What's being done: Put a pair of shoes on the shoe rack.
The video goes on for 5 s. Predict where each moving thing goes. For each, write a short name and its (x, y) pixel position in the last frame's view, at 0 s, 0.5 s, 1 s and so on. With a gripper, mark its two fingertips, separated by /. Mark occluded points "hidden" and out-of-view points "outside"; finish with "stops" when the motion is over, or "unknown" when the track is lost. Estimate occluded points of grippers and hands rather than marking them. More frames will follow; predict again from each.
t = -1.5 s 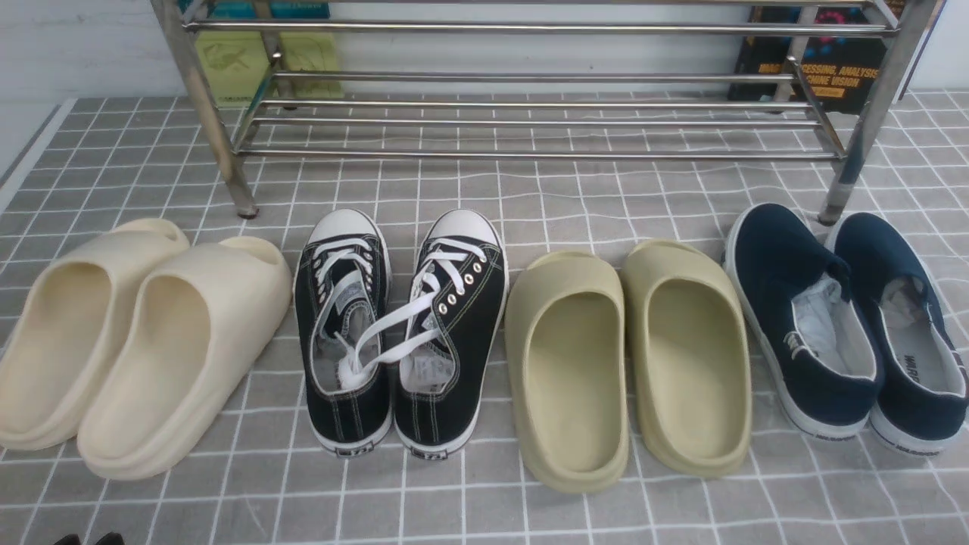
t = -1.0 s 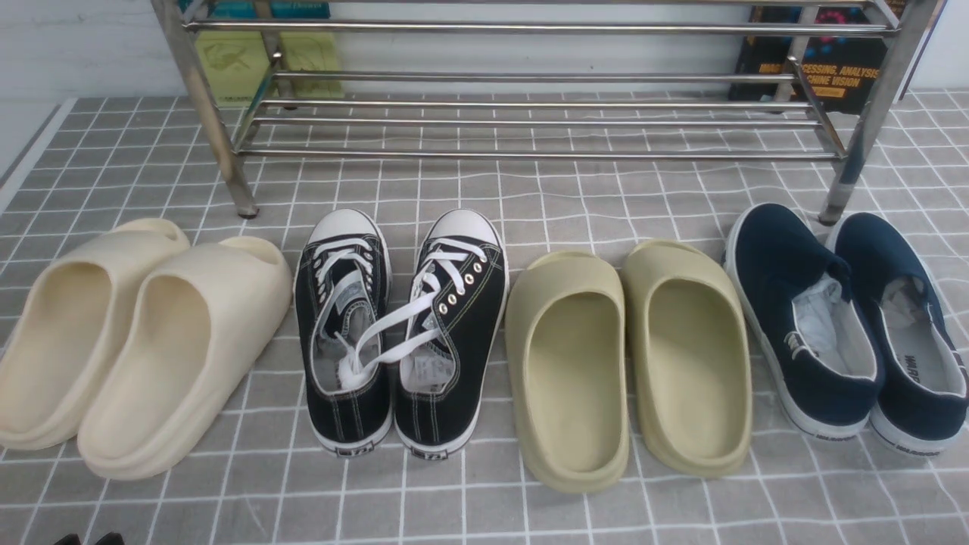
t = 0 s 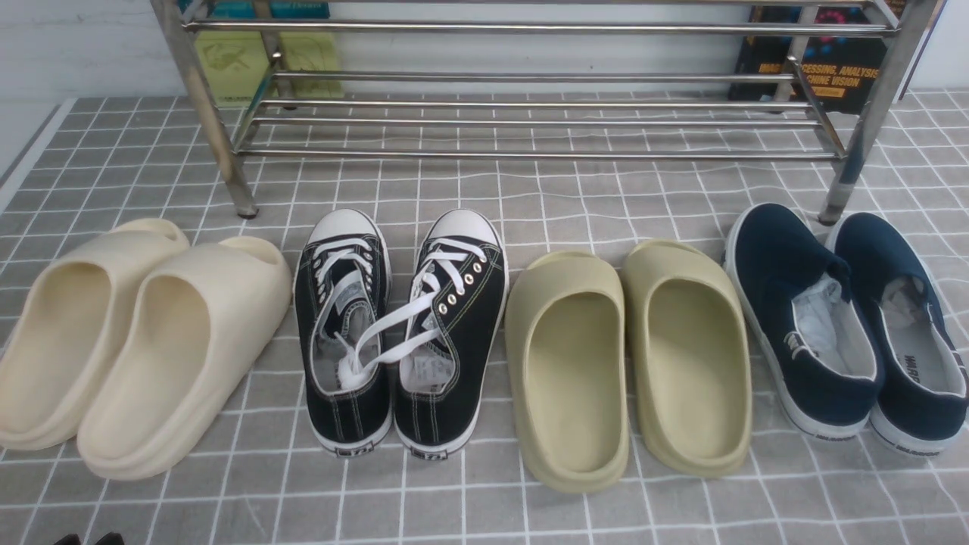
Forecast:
navy slip-on shoe: (804, 321) (804, 321) (804, 321) (804, 321) (807, 316) (806, 277) (751, 187) (695, 97) (684, 113) stops
robot's right gripper: outside outside outside (955, 254)/(957, 254) (777, 370)/(824, 357) (799, 305)/(805, 304) (717, 192)/(722, 190) (668, 135)/(678, 132) (666, 90)/(729, 76) outside (794, 65)/(871, 57)

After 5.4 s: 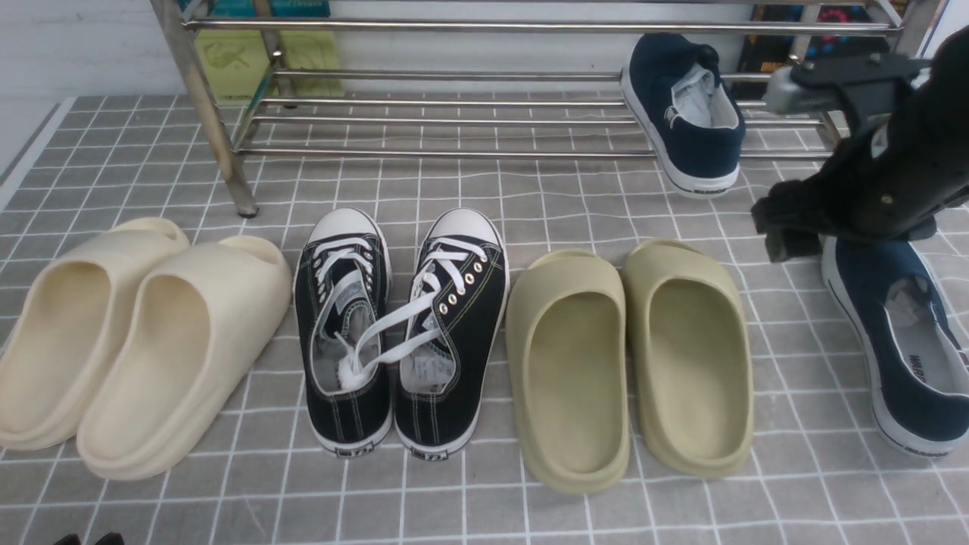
navy slip-on shoe: (899, 332) (899, 332) (905, 327) (888, 260) (843, 168) (803, 118) (782, 115) (769, 114) stops
robot's right gripper: (768, 252)/(838, 243) (834, 298)/(905, 287) (861, 363)/(895, 358) (878, 280)/(882, 280) (802, 150)/(806, 150) (767, 134)/(770, 133) (746, 129)/(752, 129) (734, 104)/(778, 98) (808, 35)/(841, 32) outside outside

